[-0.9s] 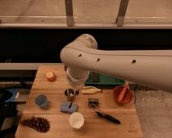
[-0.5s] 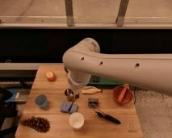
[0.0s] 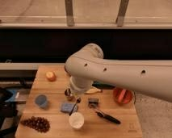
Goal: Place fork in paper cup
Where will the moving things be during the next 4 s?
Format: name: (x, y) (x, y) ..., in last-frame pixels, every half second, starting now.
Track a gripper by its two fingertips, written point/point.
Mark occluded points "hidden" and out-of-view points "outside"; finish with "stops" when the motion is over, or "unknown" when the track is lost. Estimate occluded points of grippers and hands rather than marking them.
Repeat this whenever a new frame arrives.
black plastic fork: (75, 107) (77, 111) (78, 115) (77, 118) (75, 120) (74, 120) (71, 119) (66, 118) (64, 119)
white paper cup: (77, 121) (77, 121) (76, 121) (75, 121) (73, 122) (71, 122) (68, 123) (64, 124) (62, 124)
robot's right gripper: (79, 96)/(82, 94) (81, 101)/(84, 99) (84, 105)/(87, 103) (84, 108)/(87, 106) (82, 110)/(85, 109) (81, 110)/(83, 109) (78, 109)/(80, 107) (72, 106)/(75, 104) (70, 107)/(72, 105)

